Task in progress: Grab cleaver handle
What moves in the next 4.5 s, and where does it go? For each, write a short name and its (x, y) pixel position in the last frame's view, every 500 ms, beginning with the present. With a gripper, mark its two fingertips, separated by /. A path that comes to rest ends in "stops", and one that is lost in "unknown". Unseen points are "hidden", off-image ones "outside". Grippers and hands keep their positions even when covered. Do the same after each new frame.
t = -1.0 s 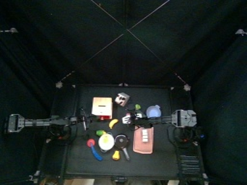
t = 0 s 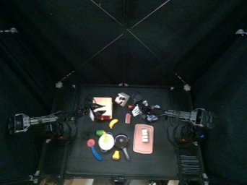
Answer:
left gripper: (106, 106)/(106, 111) (107, 99)/(110, 104) (110, 96)/(113, 100) (109, 95)/(111, 100) (115, 96)/(115, 101) (121, 97)/(119, 102) stops
right gripper: (130, 104)/(129, 111) (132, 100)/(130, 106) stops

